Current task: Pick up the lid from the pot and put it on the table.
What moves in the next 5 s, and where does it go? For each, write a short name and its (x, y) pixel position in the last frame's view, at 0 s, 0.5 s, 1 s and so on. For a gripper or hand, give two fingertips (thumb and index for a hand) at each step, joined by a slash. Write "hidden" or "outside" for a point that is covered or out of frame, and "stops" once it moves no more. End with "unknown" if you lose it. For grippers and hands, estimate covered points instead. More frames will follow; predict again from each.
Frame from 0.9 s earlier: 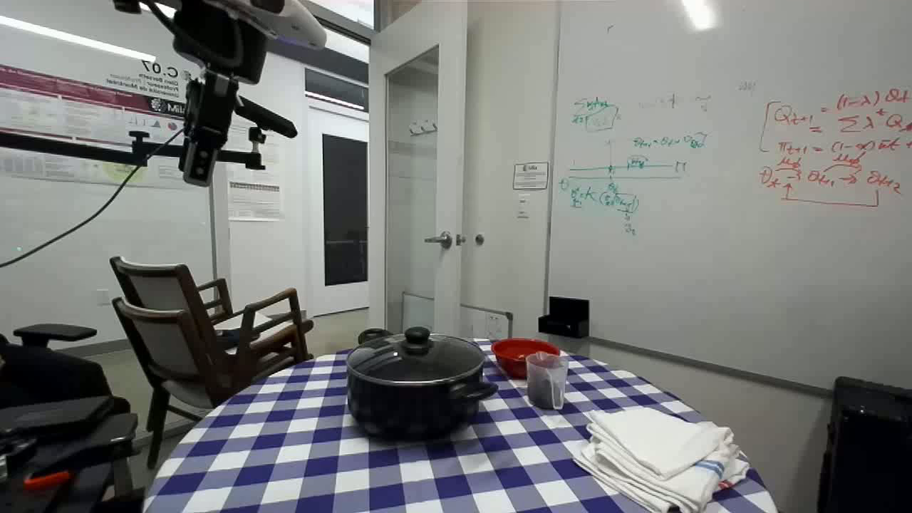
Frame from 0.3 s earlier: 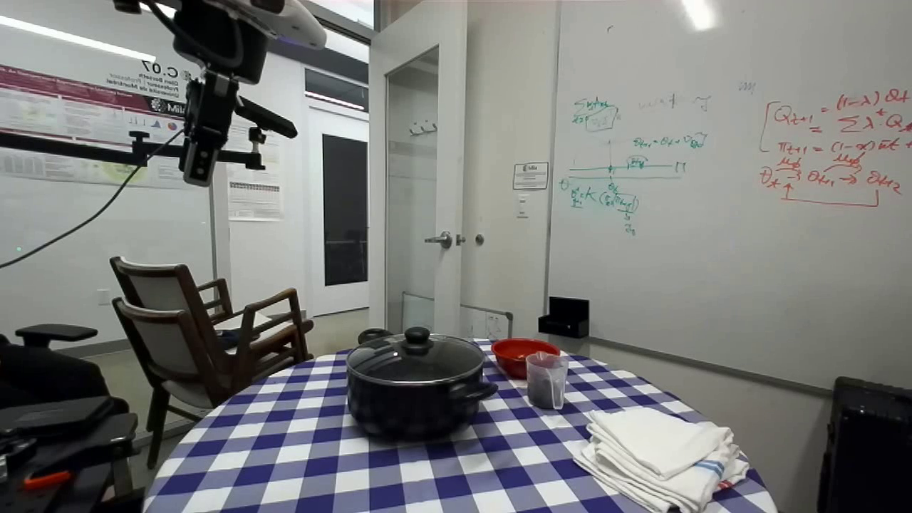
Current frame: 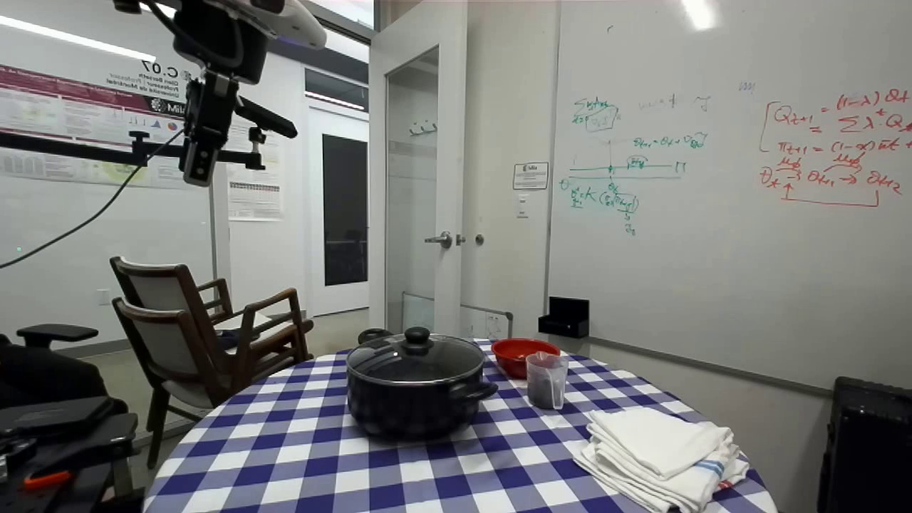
white mug: hidden (13, 313) (26, 318) (46, 334) (48, 355) (44, 360) (39, 371) (41, 379) (50, 379) (59, 379) (66, 385)
human hand on the right: outside (4, 312)/(37, 304) (18, 322)/(48, 310) (39, 337)/(68, 323) (44, 356)/(74, 342) (41, 363)/(69, 347) (35, 376)/(64, 359) (37, 384)/(67, 367) (48, 384)/(76, 366) (58, 383)/(85, 365) (66, 388)/(93, 372)
human hand on the left: outside (6, 355)/(11, 363) (9, 352)/(16, 361) (19, 349)/(27, 357) stops
gripper: (195, 185)/(190, 176) (220, 225)/(208, 210) (307, 255)/(280, 240) (358, 262)/(332, 245) (407, 279)/(379, 274) (429, 308)/(396, 308) (428, 306)/(393, 306) (422, 324)/(386, 322) (417, 343)/(379, 338) (425, 335)/(387, 332) (435, 332)/(397, 329)

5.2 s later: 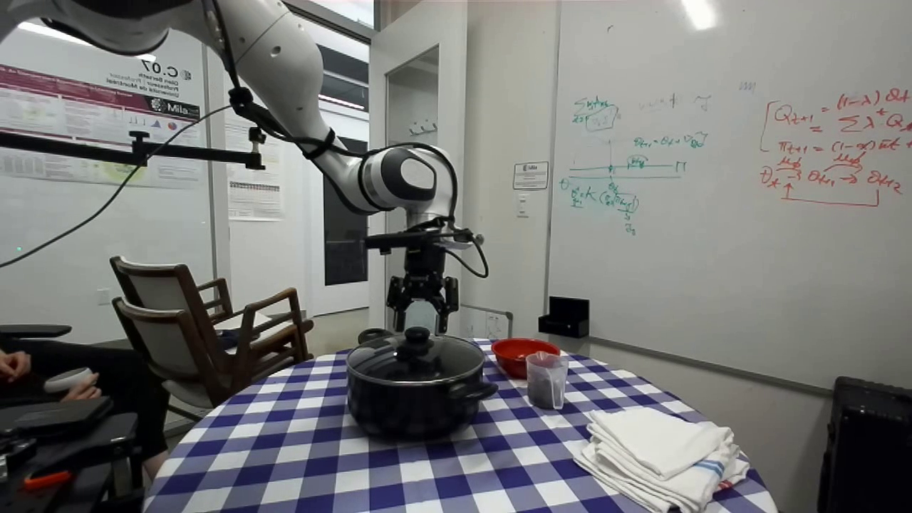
glass pot lid with black knob: (416, 356) (417, 357) (419, 349) (421, 334) (405, 305) (388, 366) (375, 428) (375, 475) (404, 494) (431, 505) (442, 507)
white mug: (68, 388) (68, 387) (46, 352) (14, 304) hidden hidden hidden hidden hidden hidden hidden
human hand on the right: (70, 390)/(97, 375) (69, 389)/(96, 375) (47, 356)/(74, 342) (17, 311)/(44, 296) outside outside outside outside outside outside outside
gripper: (439, 337)/(401, 334) (433, 344)/(408, 341) (431, 342)/(411, 339) (438, 315)/(414, 314) (430, 275)/(401, 273) (412, 337)/(385, 326) (393, 431)/(375, 407) (392, 472)/(383, 441) (415, 501)/(411, 468) outside/(444, 489) outside/(444, 490)

